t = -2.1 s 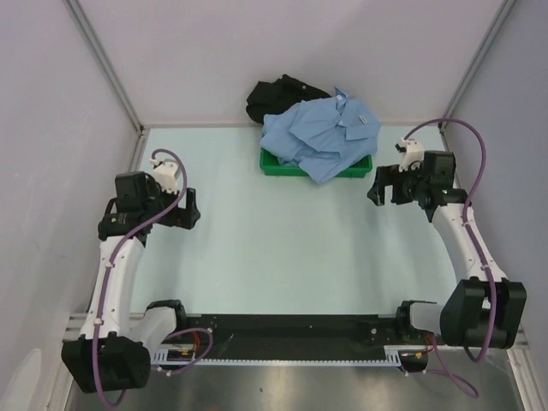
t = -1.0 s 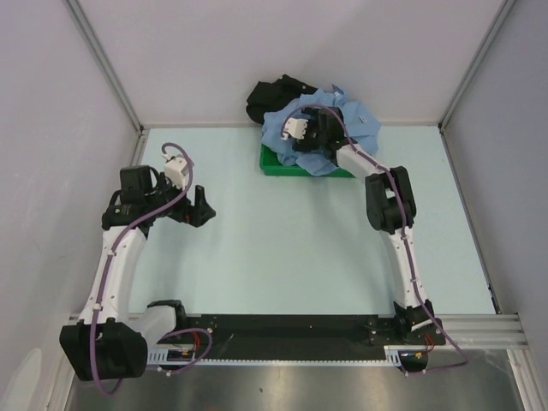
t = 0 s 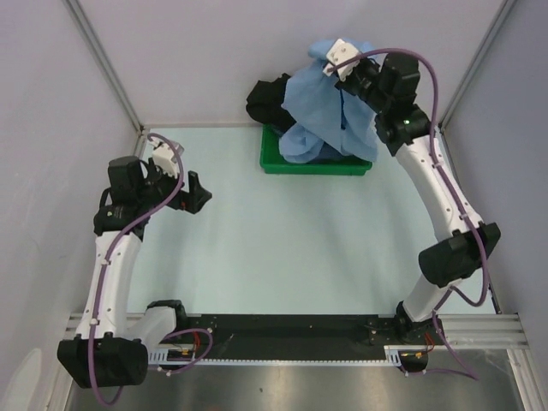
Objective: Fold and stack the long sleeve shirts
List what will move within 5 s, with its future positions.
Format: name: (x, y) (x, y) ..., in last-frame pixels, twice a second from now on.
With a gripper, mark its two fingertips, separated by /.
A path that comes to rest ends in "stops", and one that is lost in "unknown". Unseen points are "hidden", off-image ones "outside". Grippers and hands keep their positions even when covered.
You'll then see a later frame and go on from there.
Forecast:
light blue long sleeve shirt: (331, 107) (314, 113) (346, 212) (372, 219) (372, 134) (331, 112) (293, 187) (284, 213) (285, 219) (292, 221) (295, 216)
robot's left gripper: (186, 184)/(211, 194) (185, 175)/(211, 185) (197, 180)/(219, 196) (215, 193)/(232, 211) (209, 176)/(230, 194) (206, 178)/(228, 192) (197, 182)/(218, 196) (223, 197)/(237, 215) (246, 203)/(257, 222) (232, 235)/(232, 235) (241, 206)/(241, 206)
robot's right gripper: (337, 59)/(337, 59) outside (393, 128)/(393, 128) (437, 160)/(437, 160) (419, 7)/(419, 7) outside (275, 153)/(292, 134) (308, 219)/(322, 203) (316, 240)/(319, 238) (337, 222)/(351, 211) (320, 269)/(328, 242)

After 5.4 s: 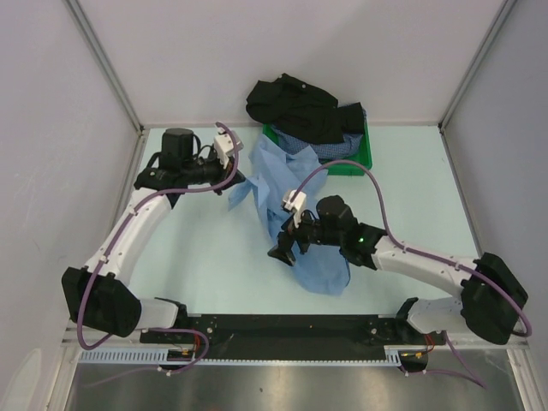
light blue long sleeve shirt: (297, 212) (296, 212) (312, 209) (325, 209) (327, 209) (328, 208) (331, 207) (333, 186) (328, 171) (326, 196) (316, 191)
robot's left gripper: (245, 178)/(245, 178) (245, 165)/(245, 165) (285, 240)/(285, 245) (262, 177)/(268, 199) (266, 155)/(272, 175) (268, 158)/(272, 176) (259, 148)/(259, 148) (233, 122)/(233, 122) (178, 135)/(178, 135) (150, 136)/(150, 136) (203, 162)/(203, 162)
robot's right gripper: (269, 252)/(281, 228) (274, 226)/(276, 223) (341, 180)/(341, 180) (389, 196)/(389, 196) (391, 195)/(391, 195) (392, 193)/(392, 193) (393, 187)/(393, 187) (418, 134)/(418, 134) (474, 83)/(474, 83) (532, 79)/(532, 79) (410, 118)/(410, 118)

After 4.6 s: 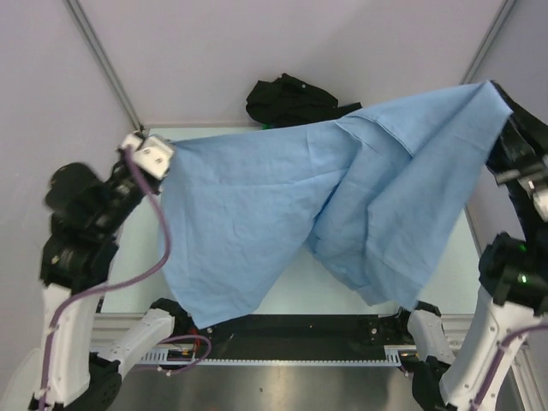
light blue long sleeve shirt: (325, 204) (313, 187) (358, 139) (342, 212) (299, 248) (304, 274) (298, 271) (295, 269) (295, 269) (292, 261) (289, 253)
robot's left gripper: (173, 139)/(173, 139) (199, 146)/(199, 146) (127, 89)/(127, 89) (63, 85)/(63, 85) (190, 151)/(190, 151) (223, 194)/(223, 194) (213, 182)/(214, 183) (211, 184)/(217, 190) (213, 183)/(219, 191) (212, 184)/(219, 192) (212, 190)/(219, 198)
robot's right gripper: (492, 75)/(492, 75) (424, 98)/(424, 98) outside outside (445, 104)/(445, 104) (356, 167)/(356, 167) (353, 162)/(367, 143) (372, 213)/(386, 200) (376, 220)/(376, 220) (350, 156)/(353, 155) (376, 203)/(384, 204)

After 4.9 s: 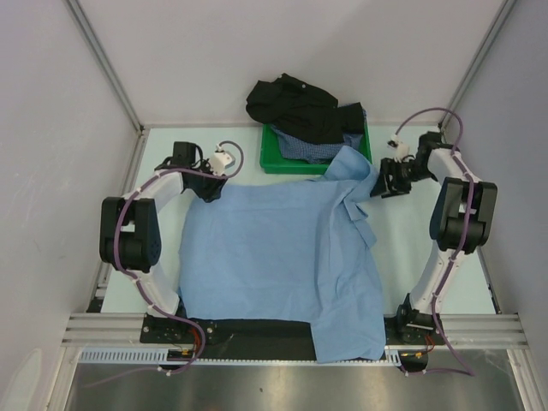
light blue long sleeve shirt: (289, 253) (289, 253) (291, 254) (299, 253) (300, 253) (300, 252) (299, 247) stops
robot's left gripper: (213, 188)/(220, 196) (210, 188)/(217, 196) (210, 189)/(217, 197) (209, 189)/(217, 197) (209, 189)/(218, 198) (209, 188)/(218, 199) (207, 172)/(215, 183) (208, 167)/(213, 181) (213, 175)/(215, 186) (215, 174)/(216, 187) (214, 179)/(214, 181)
robot's right gripper: (370, 195)/(380, 196) (363, 218)/(369, 219) (377, 231)/(377, 231) (391, 232)/(411, 232) (404, 182)/(429, 179) (399, 181)/(399, 181) (385, 99)/(385, 99) (356, 112)/(356, 112) (356, 109)/(356, 109) (355, 112)/(355, 112) (354, 119)/(354, 119)

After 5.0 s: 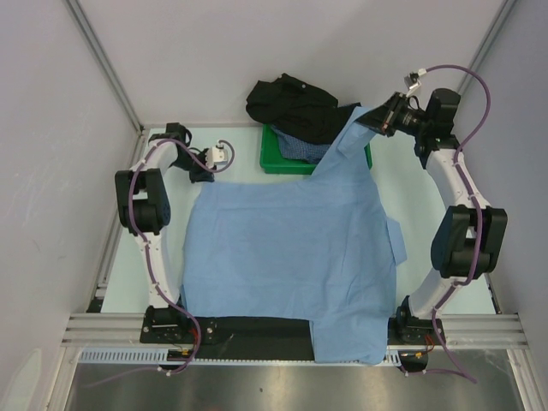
light blue long sleeve shirt: (297, 249) (297, 252) (296, 253) (297, 255) (299, 265) (297, 271) stops
robot's left gripper: (214, 179)/(214, 181) (213, 178)/(214, 187) (216, 187)/(216, 187) (212, 189)/(212, 189) (207, 222)/(207, 222) (208, 231)/(207, 236) (221, 193)/(228, 223) (221, 195)/(239, 219) (270, 210)/(282, 239) (256, 203)/(270, 225) (302, 241)/(296, 271)
robot's right gripper: (354, 119)/(354, 119) (358, 135)/(358, 135) (360, 142)/(360, 142) (367, 160)/(367, 160) (368, 206)/(368, 206) (360, 259)/(360, 259) (355, 251)/(355, 251) (320, 226)/(332, 246) (330, 226)/(343, 239) (313, 244)/(314, 245) (337, 201)/(340, 202)

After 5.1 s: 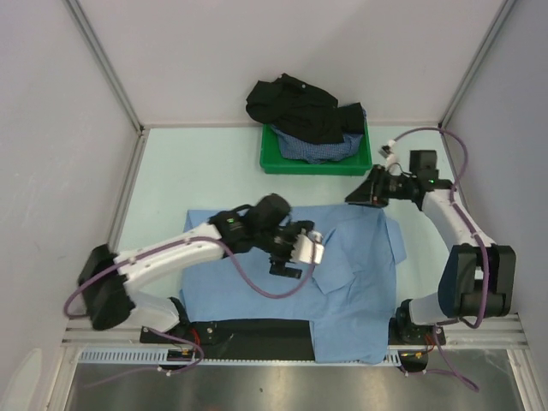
robot's left gripper: (308, 243)/(300, 273) (364, 244)/(344, 267) (339, 257)/(333, 264) (281, 233)/(281, 233) (234, 213)/(241, 230) (228, 229)/(247, 235) (232, 251)/(247, 251) (271, 201)/(271, 201) (319, 223)/(319, 223) (349, 274)/(349, 274) (366, 309)/(366, 309)
robot's right gripper: (344, 201)/(347, 203) (356, 246)/(358, 248) (358, 250)/(359, 251) (358, 251)/(359, 252) (349, 242)/(352, 244) (337, 241)/(348, 240) (340, 244)/(351, 241) (357, 227)/(365, 229) (388, 209)/(395, 211) (385, 212)/(391, 211) (368, 222)/(372, 220)

